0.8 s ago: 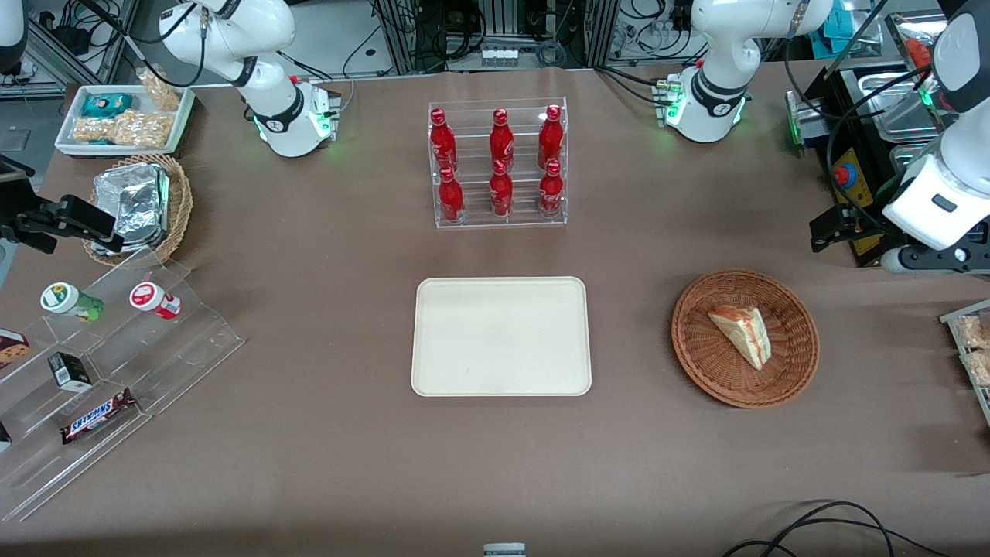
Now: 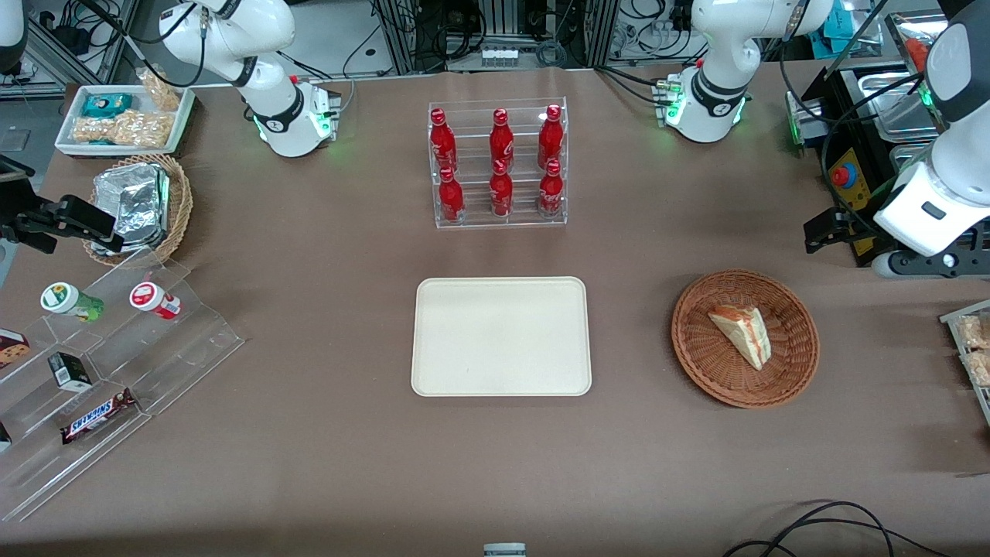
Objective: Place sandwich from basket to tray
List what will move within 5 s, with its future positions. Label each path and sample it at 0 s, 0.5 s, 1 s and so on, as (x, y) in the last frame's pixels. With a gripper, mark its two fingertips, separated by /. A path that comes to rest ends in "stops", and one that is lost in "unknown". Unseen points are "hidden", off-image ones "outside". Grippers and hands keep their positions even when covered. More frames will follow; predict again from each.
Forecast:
triangular sandwich: (744, 334) (744, 334) (744, 334) (744, 334) (735, 331) (709, 321) (610, 320) (528, 323) (515, 331) (506, 337) (506, 337)
right gripper: (871, 265)/(896, 265) (827, 303)/(852, 303) (786, 336)/(810, 335) (758, 339)/(778, 331) (730, 337)/(748, 325) (703, 329)/(722, 316) (602, 327)/(622, 322) (518, 331)/(539, 331) (506, 341)/(527, 341) (495, 348)/(520, 348) (551, 337)/(578, 337)

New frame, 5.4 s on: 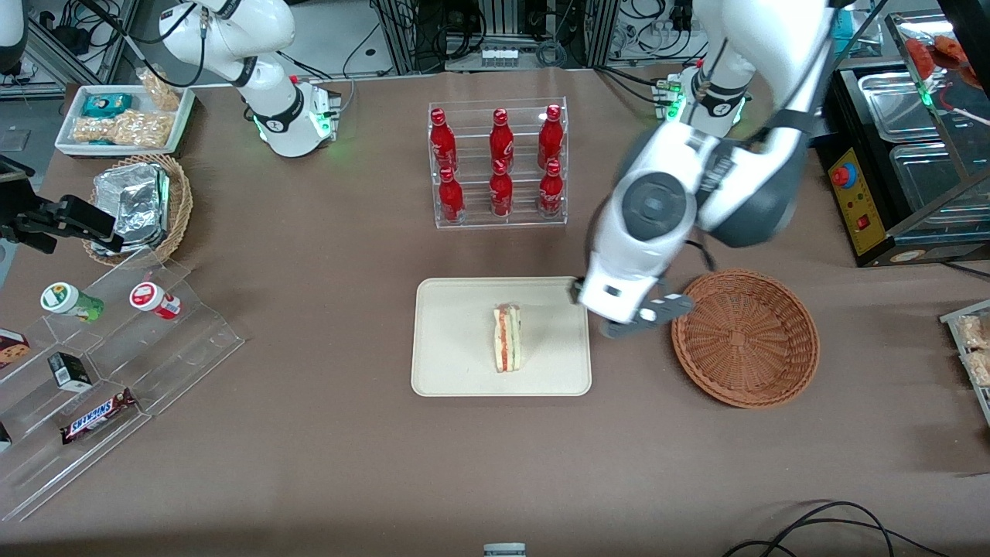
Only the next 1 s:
right gripper: (605, 326)/(631, 326) (706, 303)/(732, 303) (804, 280)/(831, 280)

